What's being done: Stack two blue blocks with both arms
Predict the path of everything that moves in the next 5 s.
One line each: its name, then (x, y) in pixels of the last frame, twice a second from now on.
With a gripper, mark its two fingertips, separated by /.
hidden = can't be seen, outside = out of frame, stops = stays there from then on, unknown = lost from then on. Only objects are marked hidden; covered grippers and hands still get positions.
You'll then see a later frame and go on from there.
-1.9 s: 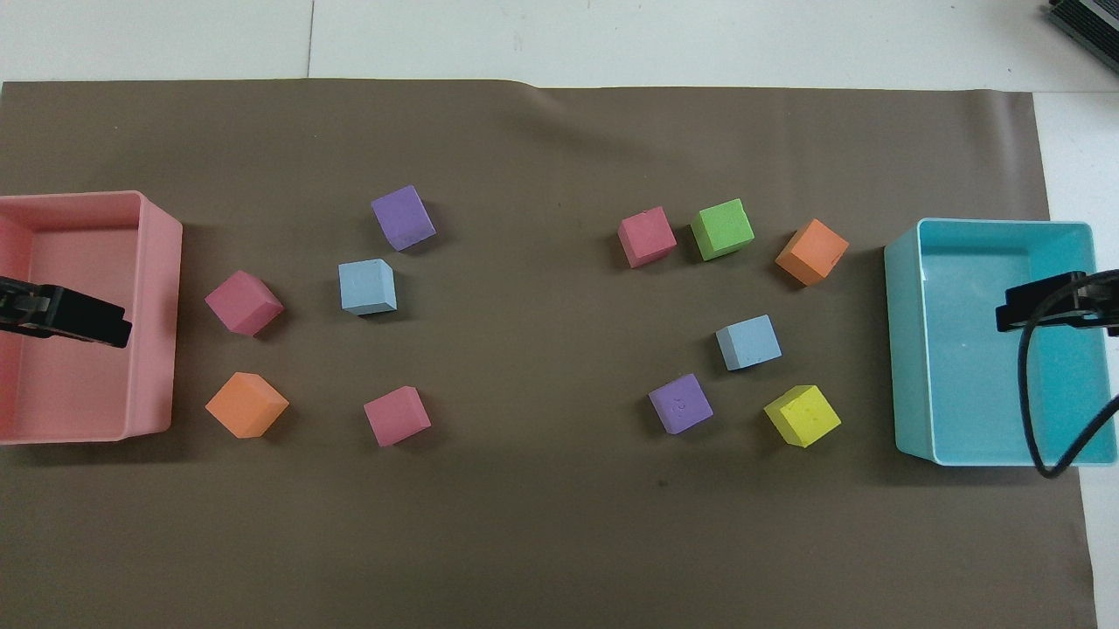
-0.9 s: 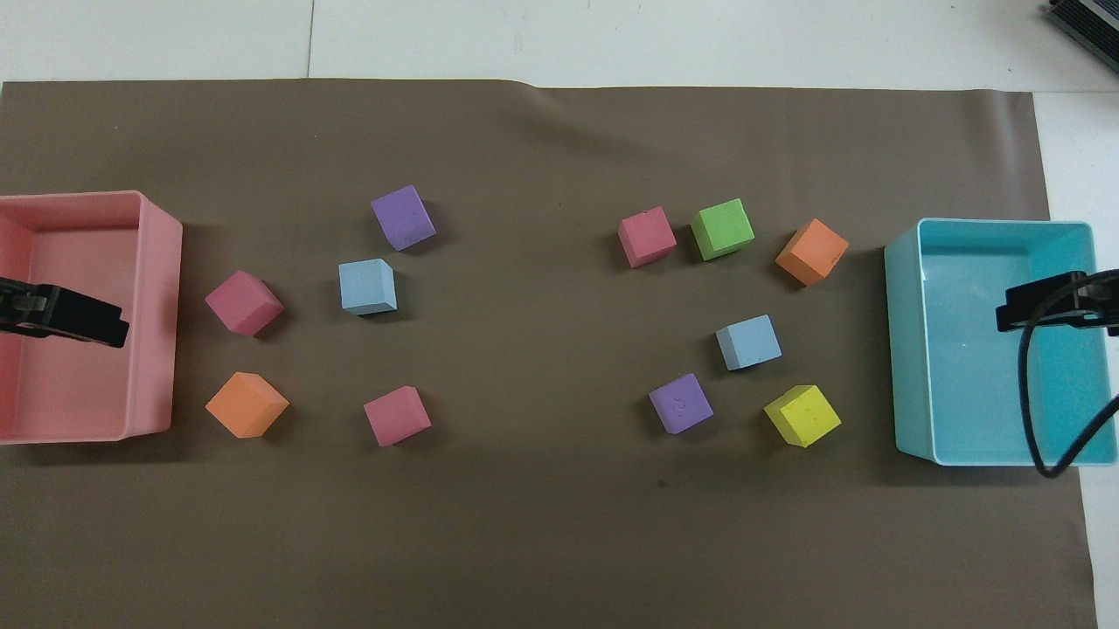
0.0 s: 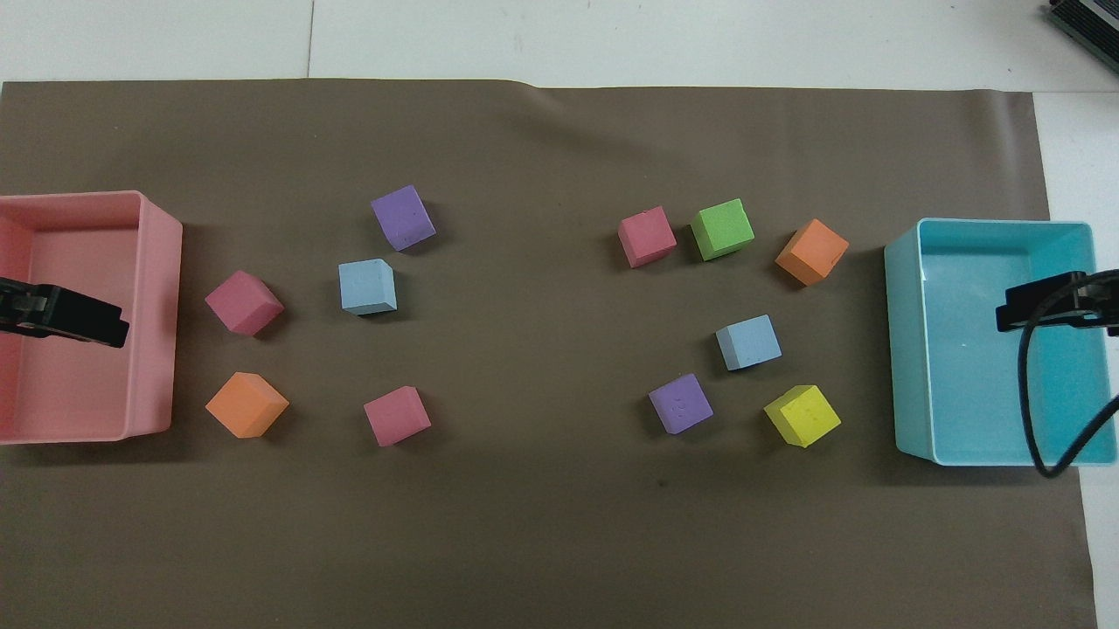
robot's right gripper: (1109, 323)/(1006, 319) (1091, 322)/(988, 320) (1097, 322)/(994, 320) (1100, 322)/(997, 320) (1100, 322)/(997, 320) (1100, 322)/(997, 320) (1100, 322)/(997, 320) (1100, 322)/(997, 320) (1088, 328)/(988, 325) (949, 305)/(868, 308) (824, 286)/(758, 298)

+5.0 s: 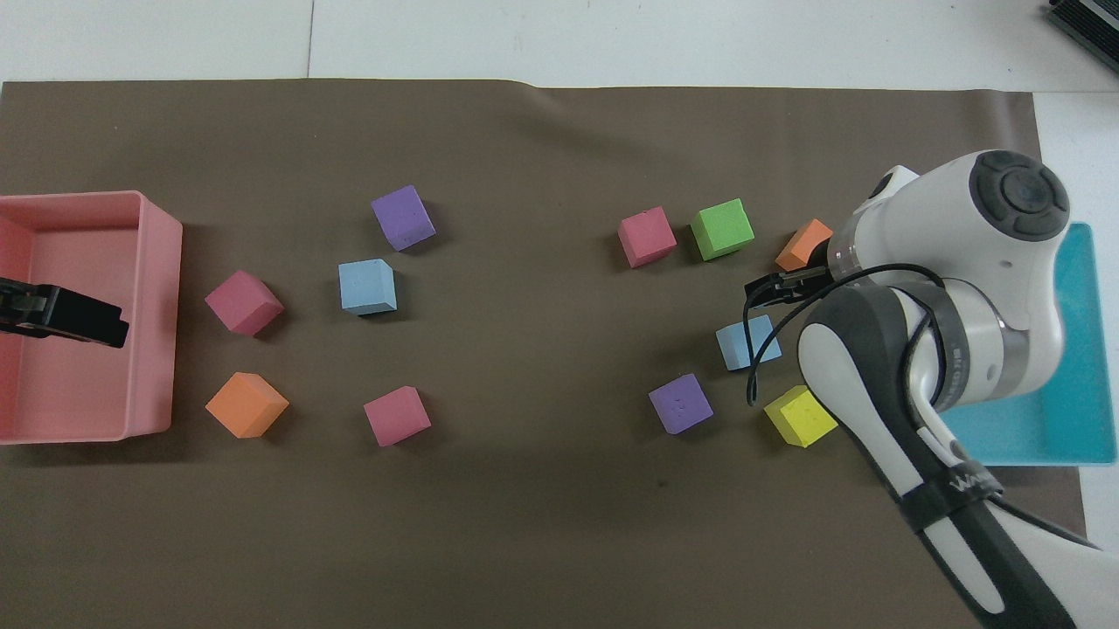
light blue block: (748, 342) (748, 342) (748, 342) (749, 342) (754, 341) (765, 331) (739, 322) (642, 328) (567, 343) (546, 351) hidden
robot's right gripper: (820, 287)/(755, 299) (796, 295)/(739, 316) (768, 305)/(714, 326) (766, 320)/(714, 341) (757, 324)/(726, 336) (767, 308)/(734, 321) (763, 293)/(726, 304) (660, 305)/(620, 310) (568, 332)/(530, 332) stops

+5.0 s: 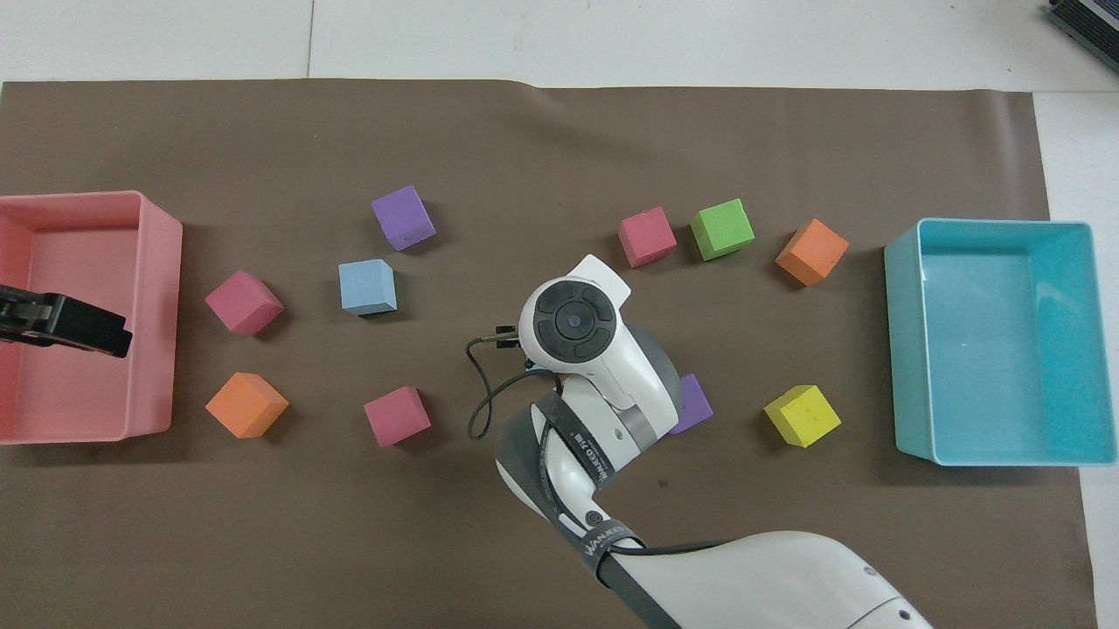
robot's left gripper: (108, 338)/outside (88, 339)/outside (89, 306)/outside (127, 267)/(24, 257) (190, 258)/(100, 251) (297, 242)/(220, 242) (359, 241)/(290, 243) (380, 246)/(315, 248) (398, 280)/(336, 280) (389, 291)/(345, 291) (385, 289)/(345, 289)
robot's right gripper: (566, 332)/(529, 335) (552, 332)/(515, 336) (555, 333)/(508, 338) (559, 317)/(496, 322) (587, 298)/(520, 298) (621, 297)/(556, 290) (614, 285)/(585, 282) (624, 298)/(624, 298) (598, 313)/(598, 313) (583, 332)/(583, 332) (580, 345)/(580, 345)

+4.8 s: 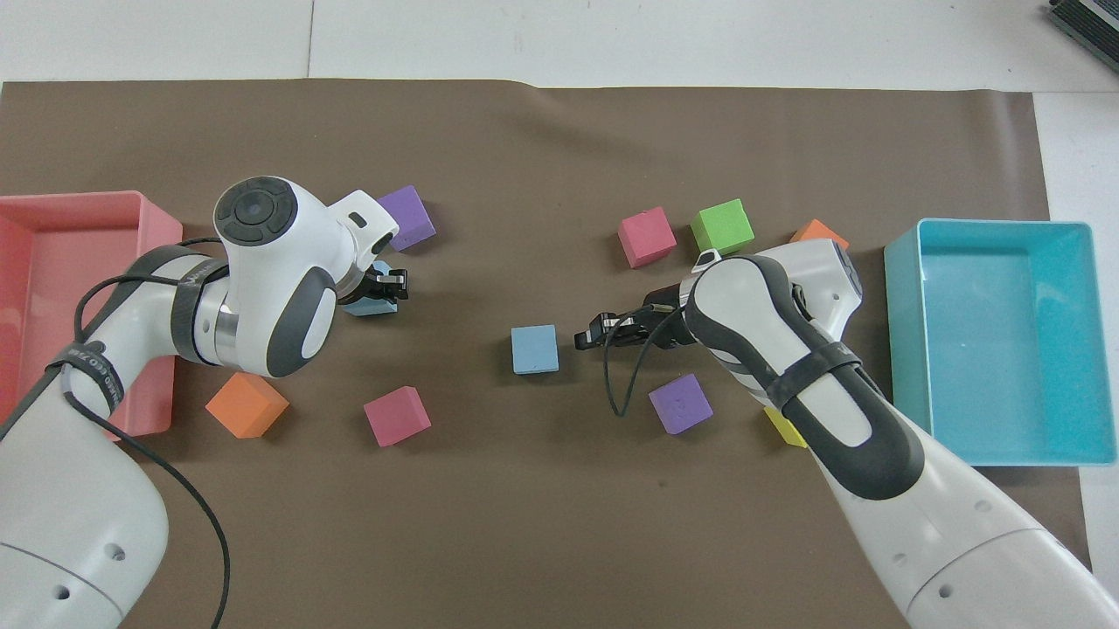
light blue block: (367, 287) (382, 285) (447, 306) hidden hidden hidden hidden hidden hidden hidden hidden
robot's left gripper: (387, 292)/(348, 292) (387, 286)/(344, 285) (481, 319)/(437, 318) (514, 325)/(471, 323) (542, 337)/(499, 335) (542, 337)/(500, 336) (543, 344)/(502, 343) (549, 352)/(508, 351) stops

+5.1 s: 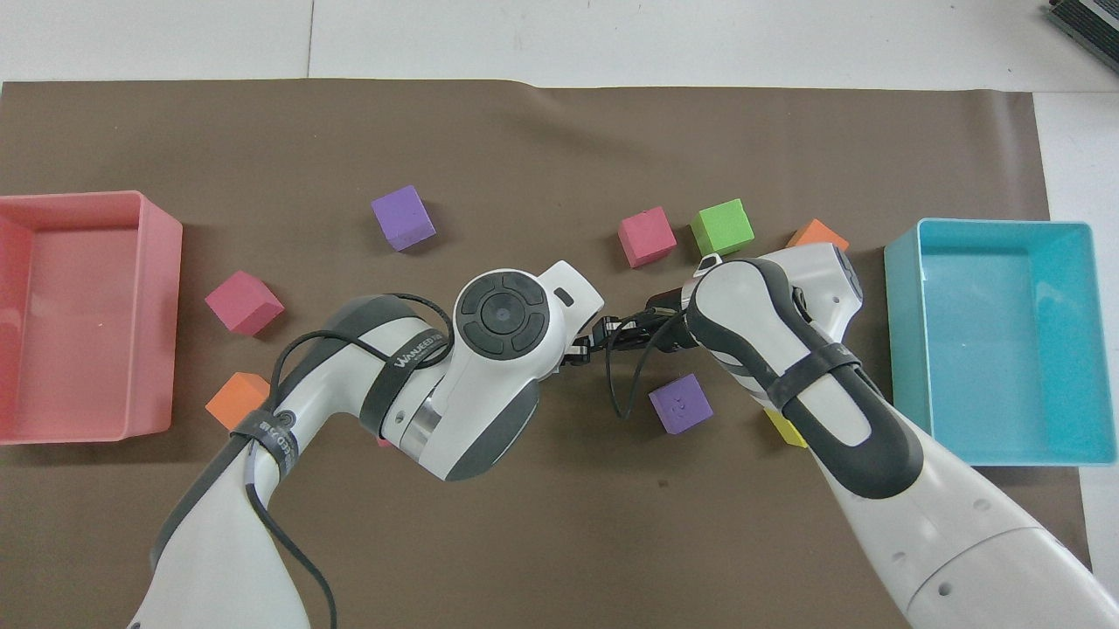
robot's left gripper: (552, 355)/(512, 354) (553, 353)/(512, 353) (553, 353)/(512, 353) (558, 353)/(505, 352) (562, 352)/(500, 351) (546, 323)/(478, 334) (539, 324)/(471, 338) (536, 328)/(467, 338) (454, 312)/(378, 315) (316, 286)/(232, 281) (240, 297)/(150, 285)
robot's right gripper: (580, 346)/(580, 346) (580, 346)/(580, 346) (580, 346)/(580, 346) (580, 346)/(580, 346) (581, 345)/(580, 345) (586, 338)/(585, 338) (621, 322)/(621, 322) (667, 315)/(666, 315) (726, 310)/(716, 312) (836, 293)/(773, 310) (946, 272)/(869, 283)

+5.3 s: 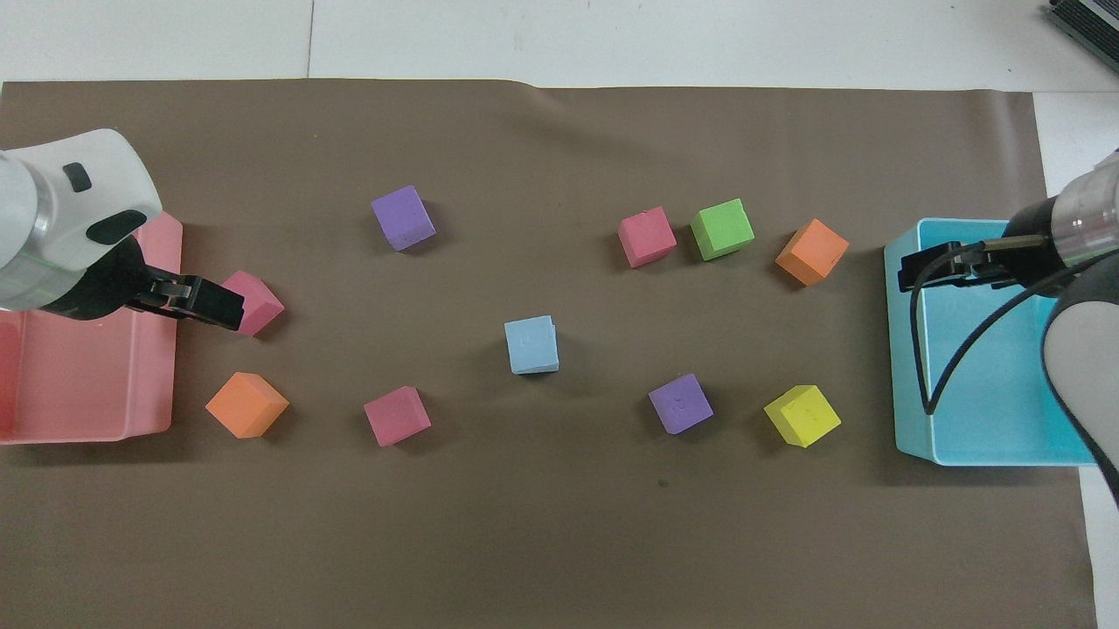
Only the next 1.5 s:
robot's left gripper: (226, 312)/(135, 295) (211, 307)/(119, 293) (186, 283)/(92, 270) (175, 279)/(81, 268)
robot's right gripper: (990, 278)/(904, 281) (1093, 282)/(995, 280) outside/(1032, 300) outside/(1017, 316)

